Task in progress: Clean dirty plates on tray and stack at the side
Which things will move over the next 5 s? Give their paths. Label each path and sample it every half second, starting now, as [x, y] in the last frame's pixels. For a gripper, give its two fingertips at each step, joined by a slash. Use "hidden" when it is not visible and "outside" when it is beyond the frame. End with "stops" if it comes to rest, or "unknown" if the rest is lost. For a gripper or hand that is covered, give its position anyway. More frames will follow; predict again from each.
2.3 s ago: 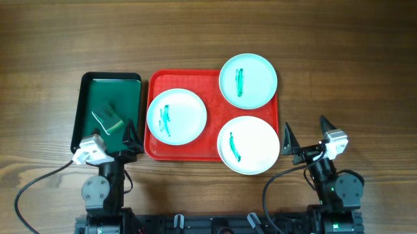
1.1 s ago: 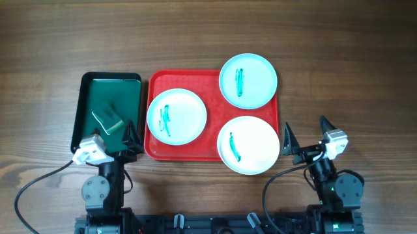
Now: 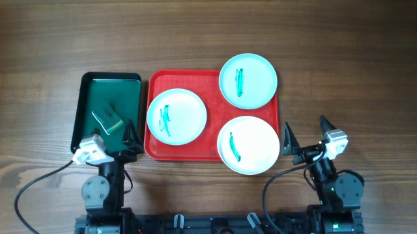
green sponge: [108, 119] [108, 119] [108, 119] [108, 119] [108, 119] [108, 119] [108, 119] [110, 120] [112, 118] [111, 110] [135, 110]
robot's left gripper: [97, 128]/[127, 120] [99, 128]/[129, 120] [98, 110]/[133, 104] [122, 114]/[150, 105] [89, 98]/[110, 79] [78, 105]/[96, 86] [96, 114]/[103, 106] [105, 119]/[112, 111] [111, 117]/[111, 117] [111, 100]/[111, 100] [128, 103]/[128, 103]
robot's right gripper: [287, 123]/[320, 116] [281, 126]/[312, 116] [285, 100]/[319, 94] [268, 78]/[292, 80] [212, 100]/[219, 99] [205, 108]/[205, 108] stops

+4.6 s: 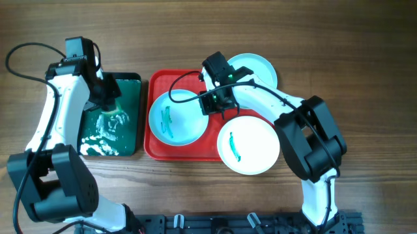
green sponge: [111, 108] [141, 111] [163, 117] [168, 125] [167, 126] [168, 124] [173, 118] [163, 117] [165, 114] [166, 112] [187, 115]
robot's left gripper: [110, 100]/[110, 100] [138, 101]/[138, 101] [163, 111]/[164, 111] [178, 120]/[178, 120] [163, 107]/[163, 107] [174, 124]/[174, 124] [174, 104]/[174, 104] [165, 116]/[165, 116] [190, 109]/[190, 109] [164, 106]/[164, 106] [193, 101]/[193, 101]

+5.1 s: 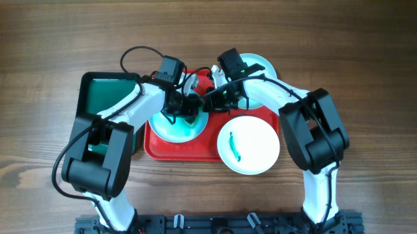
green sponge: [192, 116] [166, 120] [177, 113] [180, 119] [172, 109] [192, 113] [181, 131] [180, 127] [195, 111] [167, 113] [172, 127]
robot's left gripper: [196, 112]/[196, 112] [169, 116]/[169, 116] [188, 94]/[188, 94] [180, 125]/[180, 125] [171, 94]/[171, 94] [195, 111]/[195, 111] [177, 127]/[178, 127] [164, 119]/[164, 119] [198, 106]/[198, 106] [159, 102]/[159, 102] [170, 125]/[170, 125]

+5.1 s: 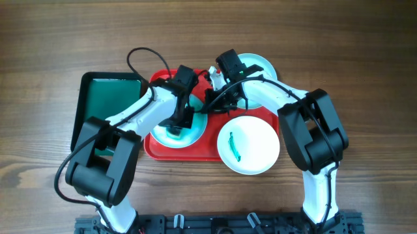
green sponge: [175, 131] [195, 118] [157, 99] [161, 77] [163, 78] [165, 80] [168, 82] stops
light blue plate: [178, 120] [182, 110] [178, 112] [198, 121] [201, 105] [204, 91] [207, 81] [207, 86] [204, 110] [213, 112] [293, 75]
robot's left gripper: [179, 125]/[179, 125] [199, 107]/[199, 107] [155, 93]/[156, 93] [159, 66]/[159, 66] [160, 66]/[160, 66] [167, 72]/[167, 72] stops
robot's right gripper: [203, 112]/[203, 112] [207, 107]/[207, 107] [205, 113]/[205, 113] [227, 116]/[227, 116] [244, 99]/[244, 99] [231, 93]/[232, 93] [227, 86]/[228, 86] [225, 90]/[225, 90] [224, 103]/[224, 103] [237, 95]/[237, 95] [332, 79]/[333, 79]

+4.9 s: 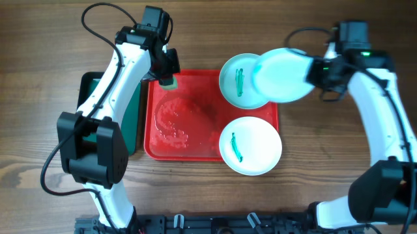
green sponge: [168, 83] [168, 83] [168, 83] [168, 83] [168, 83] [168, 83] [168, 83] [168, 83] [166, 88] [166, 103] [173, 122]
light blue plate: [283, 75] [329, 72] [315, 88] stops
white plate: [250, 146] [250, 146] [250, 146] [250, 146] [250, 146] [248, 143] [238, 133] [224, 122] [196, 121] [186, 120] [186, 122]
robot's left gripper: [168, 73]/[168, 73] [168, 73]/[168, 73] [168, 73]/[168, 73] [168, 73]/[168, 73] [168, 73]/[168, 73] [168, 73]/[168, 73] [168, 73]/[168, 73] [168, 73]/[168, 73] [167, 76]/[167, 75] [168, 95]/[168, 95] [174, 114]/[174, 114]
robot's right gripper: [317, 79]/[318, 79] [358, 84]/[358, 84] [336, 106]/[337, 107] [331, 94]/[343, 101] [283, 139]/[292, 141] [276, 143]/[276, 143] [279, 144]/[279, 144] [245, 119]/[246, 119] [220, 123]/[221, 123] [214, 121]/[214, 121] [214, 122]/[214, 122]

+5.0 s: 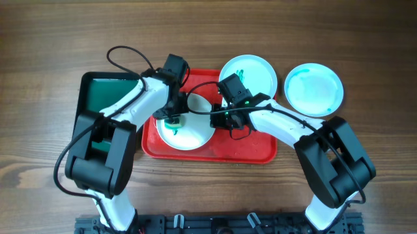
green sponge: [173, 122] [190, 127] [178, 134] [183, 134] [189, 133] [194, 133] [171, 123] [182, 112] [196, 127] [189, 138] [173, 136]
robot's left gripper: [174, 114]/[174, 114] [196, 122]/[196, 122] [181, 128]/[181, 128] [172, 108]/[172, 108] [192, 106]/[192, 106] [198, 130]/[199, 130] [168, 122]/[168, 122] [189, 102]/[190, 102] [207, 122]/[207, 123] [196, 139]/[196, 139] [173, 131]/[173, 131]

